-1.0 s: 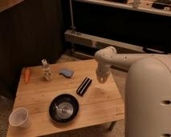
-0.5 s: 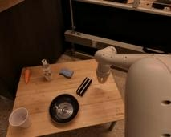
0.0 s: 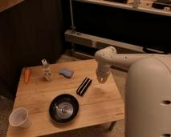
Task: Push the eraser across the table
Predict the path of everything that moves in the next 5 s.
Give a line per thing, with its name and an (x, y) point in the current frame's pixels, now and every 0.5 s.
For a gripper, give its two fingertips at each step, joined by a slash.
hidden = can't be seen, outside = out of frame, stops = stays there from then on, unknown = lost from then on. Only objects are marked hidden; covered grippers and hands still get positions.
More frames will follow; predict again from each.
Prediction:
black eraser with white stripes: (84, 87) (84, 87) (84, 87) (84, 87) (83, 87) (79, 86) (69, 87) (59, 90) (52, 93) (47, 94) (43, 94)
robot's right gripper: (98, 81)/(103, 82) (98, 81)/(103, 82) (98, 81)/(103, 82) (96, 84)/(100, 84) (88, 86)/(93, 86) (84, 87)/(88, 86) (71, 85)/(75, 84) (62, 88)/(66, 87) (54, 92)/(58, 90) (49, 96)/(53, 93) (44, 95)/(48, 93)

